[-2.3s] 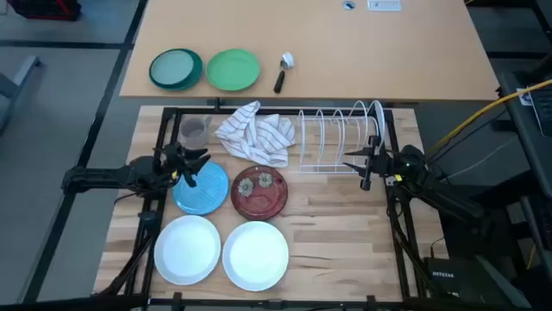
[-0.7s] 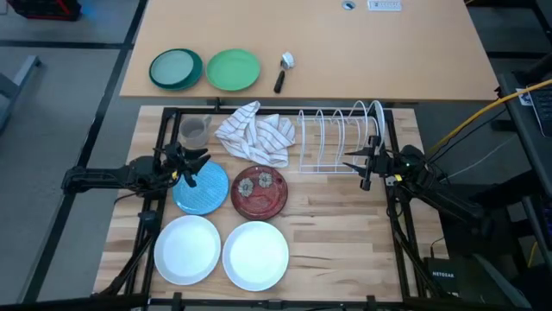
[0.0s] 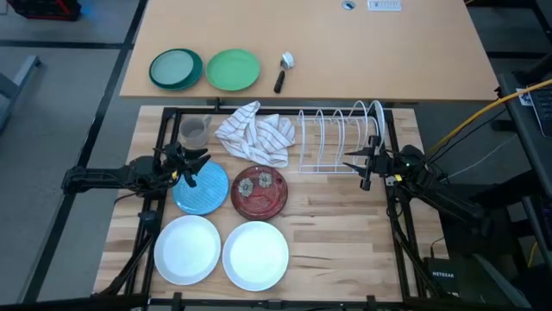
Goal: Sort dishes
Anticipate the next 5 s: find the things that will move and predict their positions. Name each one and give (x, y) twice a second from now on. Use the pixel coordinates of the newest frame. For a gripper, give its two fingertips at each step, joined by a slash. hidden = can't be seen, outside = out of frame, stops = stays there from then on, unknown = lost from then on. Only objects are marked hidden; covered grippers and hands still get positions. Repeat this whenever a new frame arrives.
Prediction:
robot's right gripper: (343, 163)/(344, 155) (343, 162)/(344, 154) (347, 160)/(347, 153) (357, 155)/(357, 147) (352, 151)/(351, 144) (328, 164)/(324, 156) (299, 204)/(296, 198) (284, 227)/(283, 221) (277, 237)/(277, 231) (278, 234)/(279, 228) (271, 242)/(273, 237)

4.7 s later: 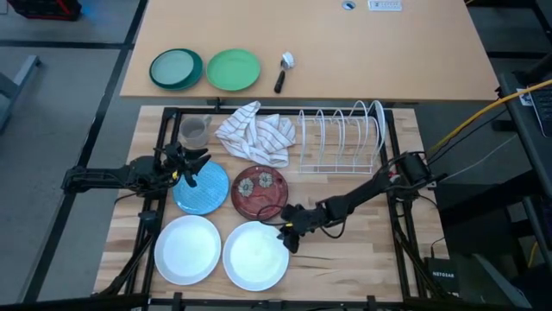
white plate: (255, 256) (251, 262) (252, 265) (253, 267) (255, 257) (263, 235) (275, 193) (312, 136) (342, 108) (366, 95) (390, 84)
robot's right gripper: (277, 237)/(280, 232) (266, 244)/(268, 239) (267, 241)/(267, 241) (265, 240)/(265, 240) (265, 228)/(265, 228) (277, 208)/(277, 208) (294, 170)/(294, 170) (343, 121)/(343, 121) (373, 101)/(373, 101) (400, 83)/(400, 83) (415, 75)/(415, 75)

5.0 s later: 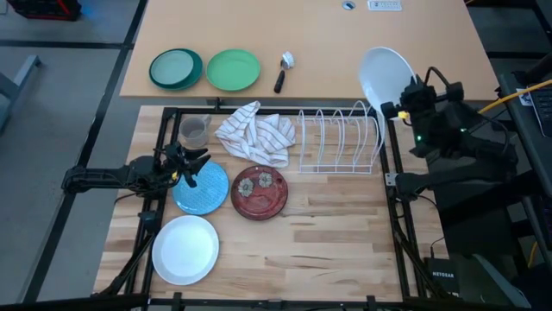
white plate: (390, 84) (379, 89) (373, 92) (371, 99) (367, 112) (357, 130) (351, 135) stops
white wire dish rack: (338, 143) (338, 143) (338, 143) (339, 143) (340, 150) (335, 152) (330, 150) stops
white plate: (378, 131) (378, 131) (378, 131) (377, 131) (373, 130) (367, 129) (362, 128) stops
robot's right gripper: (415, 75)/(415, 75) (393, 77)/(393, 77) (386, 79)/(386, 79) (385, 86)/(385, 86) (376, 101)/(376, 101) (369, 121)/(369, 121) (366, 127)/(368, 126) (360, 128)/(365, 126) (358, 124)/(363, 122) (351, 120)/(355, 116) (304, 154)/(307, 149)

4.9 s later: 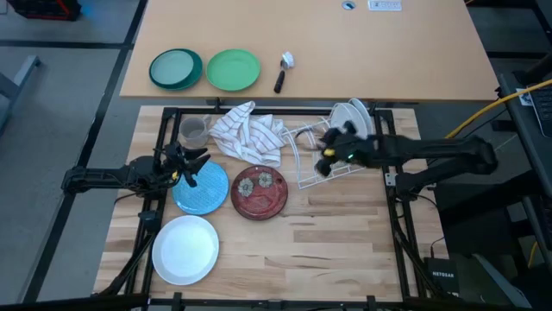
white plate: (185, 250) (185, 250) (185, 250) (185, 250) (185, 250) (185, 250) (189, 257) (208, 258) (229, 247) (236, 239) (238, 238)
robot's left gripper: (208, 150)/(210, 155) (214, 167)/(214, 174) (212, 196)/(208, 203) (211, 219)/(207, 227) (214, 223)/(210, 230) (212, 224)/(208, 230) (210, 228)/(209, 230) (222, 226)/(222, 227) (235, 214)/(235, 215) (240, 208)/(240, 208) (240, 208)/(240, 208)
robot's right gripper: (315, 145)/(318, 141) (264, 183)/(266, 178) (258, 195)/(260, 191) (256, 194)/(258, 190) (256, 194)/(258, 190) (256, 194)/(258, 190) (255, 195)/(257, 191) (252, 198)/(253, 194) (252, 205)/(253, 201) (257, 208)/(258, 204) (259, 212)/(261, 209)

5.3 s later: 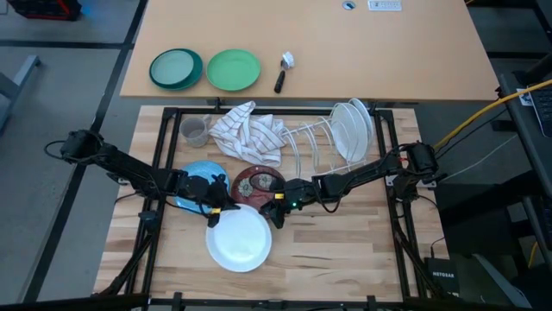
white plate: (239, 238) (242, 235) (245, 232) (248, 229) (249, 232) (248, 231) (245, 232) (243, 238) (258, 201) (283, 145) (312, 109)
robot's left gripper: (241, 206)/(241, 206) (242, 205)/(242, 205) (245, 201)/(245, 201) (247, 199)/(247, 199) (247, 198)/(247, 201) (247, 189)/(248, 195) (246, 191)/(246, 197) (238, 178)/(238, 184) (215, 161)/(215, 166) (213, 164)/(214, 169) (214, 166)/(215, 171)
robot's right gripper: (259, 212)/(261, 209) (262, 212)/(264, 209) (262, 213)/(264, 210) (263, 212)/(264, 210) (262, 212)/(262, 211) (262, 211)/(262, 211) (264, 213)/(264, 212) (253, 211)/(253, 210) (265, 180)/(265, 179) (304, 121)/(305, 120) (329, 89)/(329, 89)

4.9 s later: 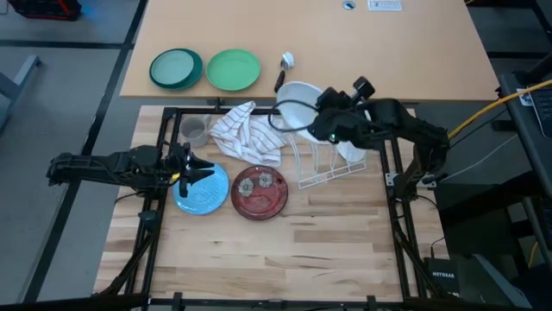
white plate: (309, 112) (323, 94) (332, 90) (342, 108) (347, 133) (347, 140) stops
white wire dish rack: (328, 149) (328, 149) (328, 149) (332, 152) (337, 154) stops
robot's left gripper: (214, 165)/(214, 171) (214, 166)/(215, 171) (214, 166)/(215, 171) (214, 166)/(215, 171) (214, 166)/(215, 171) (214, 166)/(215, 171) (214, 166)/(215, 171) (214, 166)/(215, 171) (213, 169)/(214, 174) (222, 188)/(221, 194) (232, 209)/(229, 215)
robot's right gripper: (327, 94)/(327, 94) (338, 76)/(338, 76) (349, 68)/(350, 68) (352, 86)/(352, 86) (354, 118)/(354, 118) (349, 125)/(350, 124) (346, 132)/(352, 126) (344, 122)/(351, 116) (325, 124)/(331, 117) (289, 149)/(294, 141) (274, 180)/(276, 172)

